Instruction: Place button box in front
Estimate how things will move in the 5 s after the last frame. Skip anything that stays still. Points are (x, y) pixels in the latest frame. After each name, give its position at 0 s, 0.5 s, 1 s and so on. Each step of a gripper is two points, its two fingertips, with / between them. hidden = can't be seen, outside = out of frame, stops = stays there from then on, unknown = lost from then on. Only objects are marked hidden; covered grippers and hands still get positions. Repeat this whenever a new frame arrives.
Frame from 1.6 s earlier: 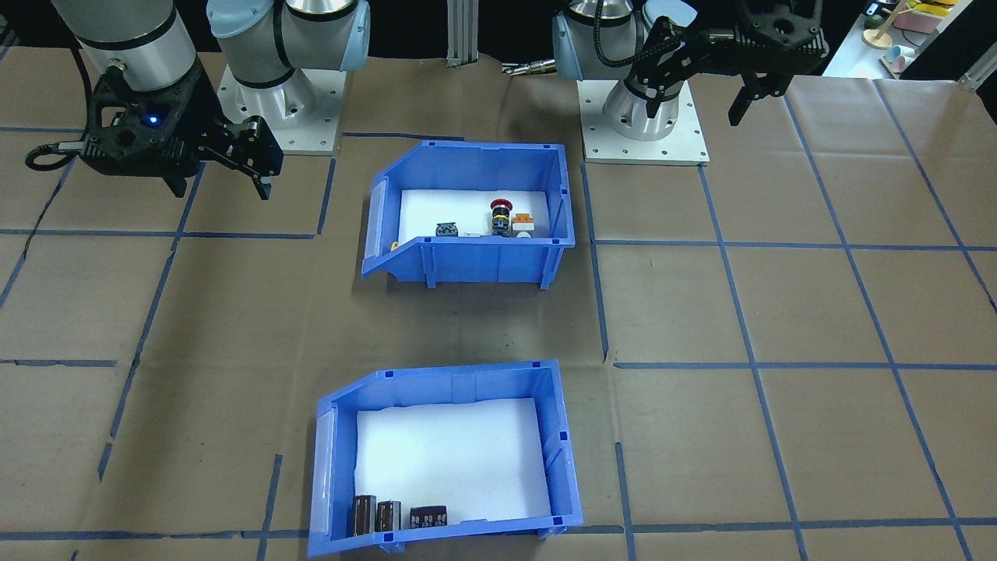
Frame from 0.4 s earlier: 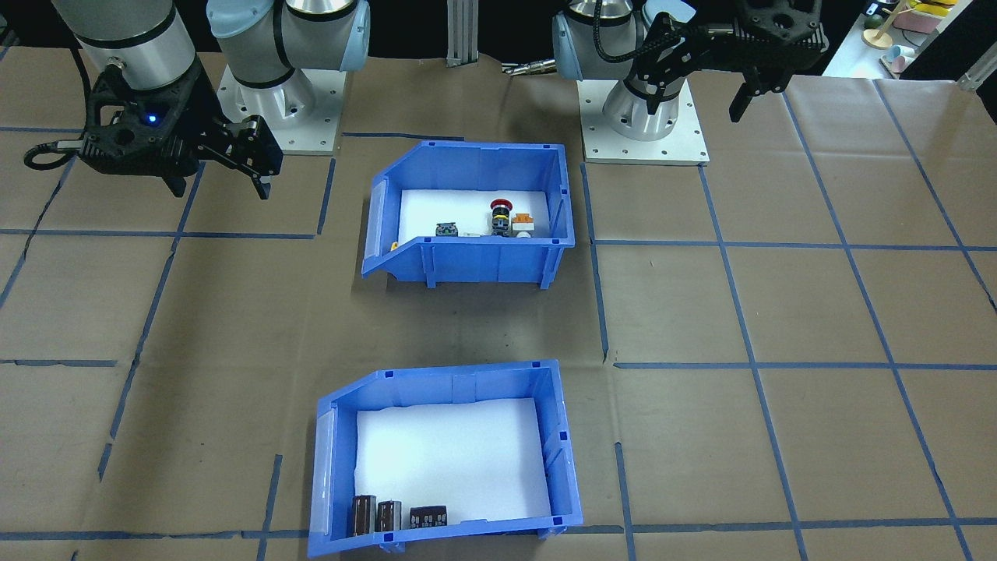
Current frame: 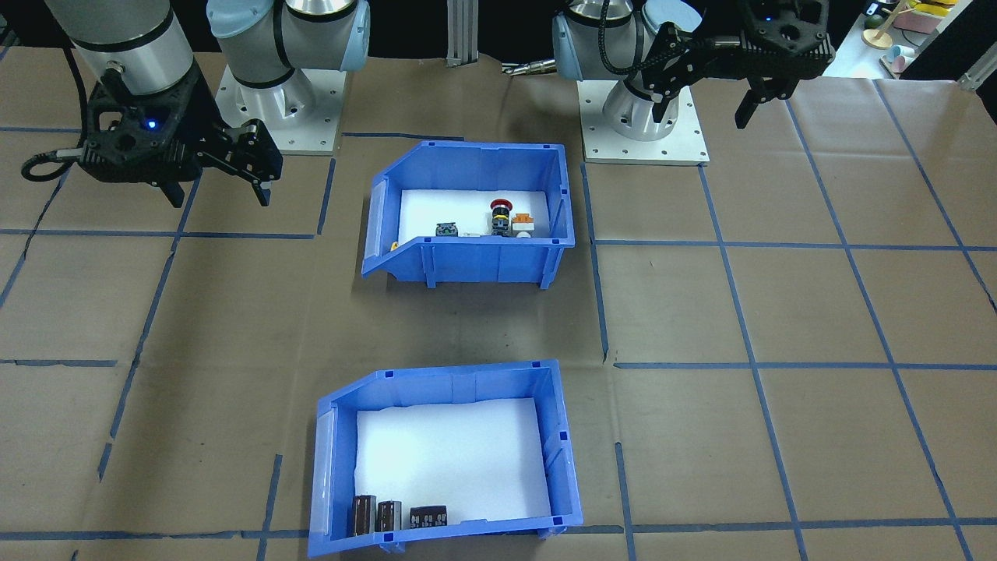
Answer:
blue bin with black capacitors: (446, 455) (446, 455) (446, 455) (446, 455) (446, 455) (446, 455) (446, 455) (444, 457) (441, 459) (429, 462) (320, 466)
left gripper: (178, 207)/(265, 204) (194, 269)/(261, 261) (211, 330)/(256, 318) (250, 374)/(277, 361) (321, 390)/(339, 377) (391, 403)/(403, 388) (462, 416)/(468, 398) (480, 417)/(482, 400) (471, 412)/(472, 397) (454, 407)/(454, 394) (333, 409)/(337, 396)
right gripper: (657, 120)/(740, 128) (654, 107)/(728, 108) (650, 94)/(716, 88) (643, 88)/(695, 71) (618, 102)/(653, 79) (582, 123)/(606, 103) (546, 144)/(558, 127) (527, 158)/(534, 142) (516, 167)/(521, 152) (505, 176)/(508, 160) (494, 170)/(496, 157)

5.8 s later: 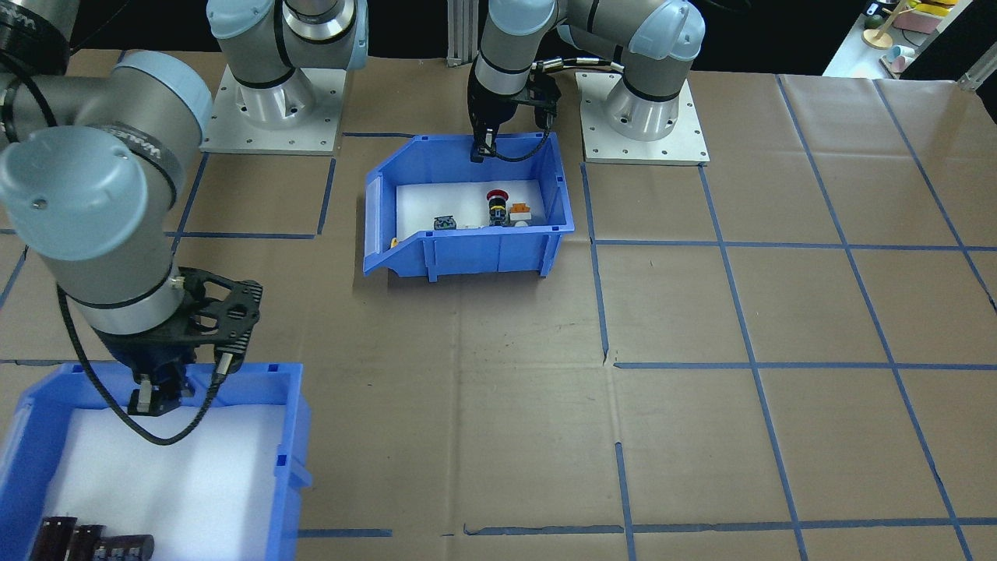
blue bin with push buttons: (469, 207) (498, 239) (511, 280) (483, 347) (455, 414) (445, 441) (445, 451) (444, 461) stops
blue bin with black capacitors: (154, 474) (125, 438) (104, 411) (102, 410) (100, 409) (101, 403) (103, 396) (105, 388) (136, 344) (174, 293) (203, 273)
left gripper: (151, 411)/(159, 399) (90, 375)/(98, 363) (45, 349)/(53, 336) (44, 348)/(51, 335) (42, 346)/(50, 334) (46, 342)/(54, 329) (52, 335)/(60, 323) (58, 329)/(66, 318) (103, 287)/(110, 276) (157, 238)/(162, 228) (196, 218)/(200, 207)
right gripper: (477, 161)/(478, 151) (504, 189)/(505, 179) (519, 229)/(520, 218) (501, 297)/(503, 285) (484, 365)/(485, 353) (481, 395)/(483, 381) (486, 407)/(488, 390) (490, 418)/(493, 400) (515, 376)/(535, 359) (547, 318)/(588, 303) (597, 238)/(658, 232)

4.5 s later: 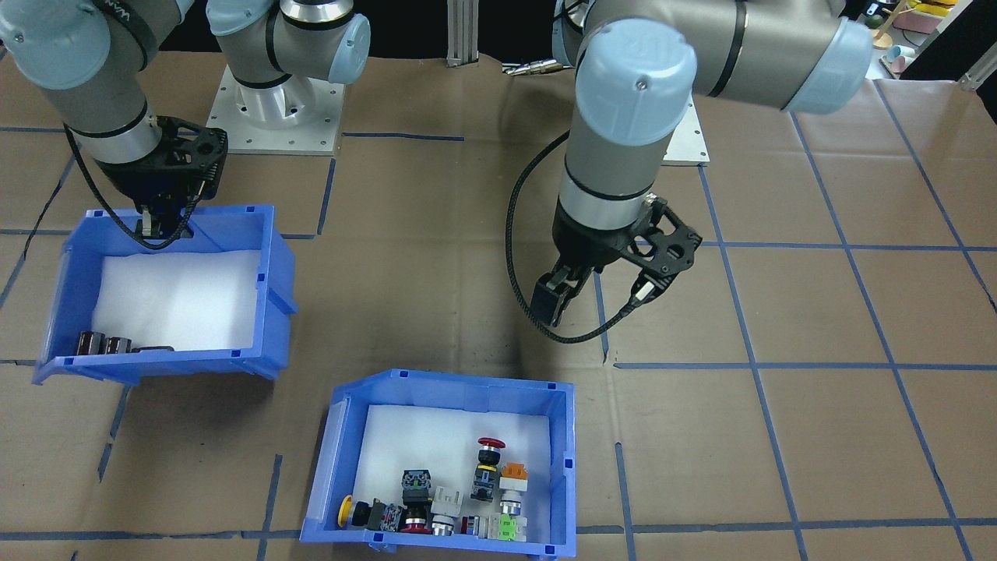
blue bin with black capacitors: (171, 295) (201, 274) (231, 254) (285, 245) (350, 242) (393, 241) (402, 245) (407, 246) stops
left gripper: (154, 240)/(159, 229) (193, 220)/(197, 209) (233, 199)/(235, 188) (294, 192)/(295, 181) (364, 191)/(364, 180) (410, 192)/(410, 181) (420, 196)/(420, 185) (418, 196)/(418, 183) (409, 193)/(409, 178) (401, 191)/(401, 173) (336, 181)/(360, 166)
right gripper: (544, 324)/(583, 309) (594, 244)/(652, 238) (644, 165)/(722, 166) (655, 146)/(738, 153) (650, 154)/(730, 166) (647, 159)/(727, 173) (648, 160)/(728, 173) stops

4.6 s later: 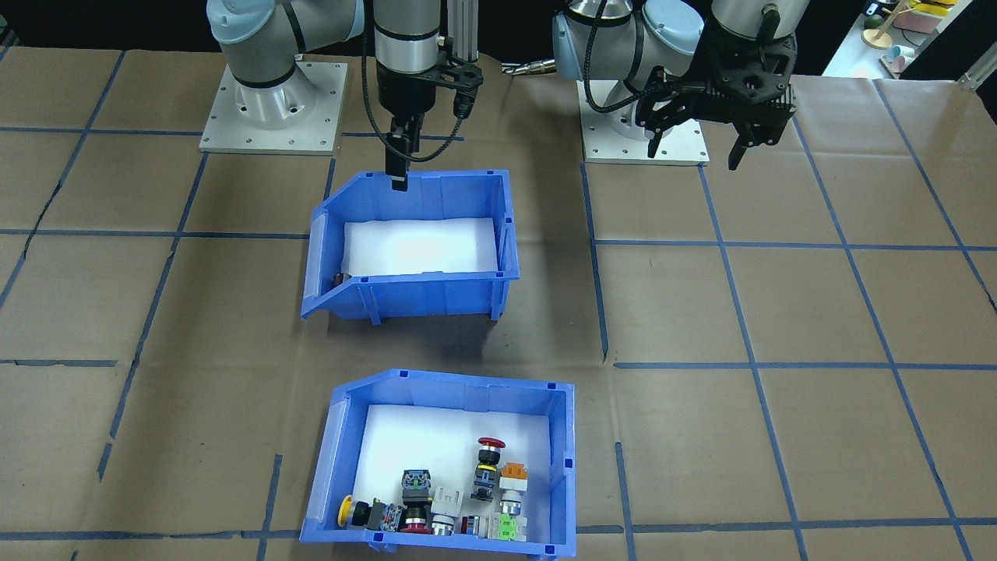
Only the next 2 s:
left gripper: (399, 190)/(399, 171) (319, 179)/(350, 165) (239, 167)/(301, 158) (170, 160)/(260, 156) (183, 185)/(271, 184)

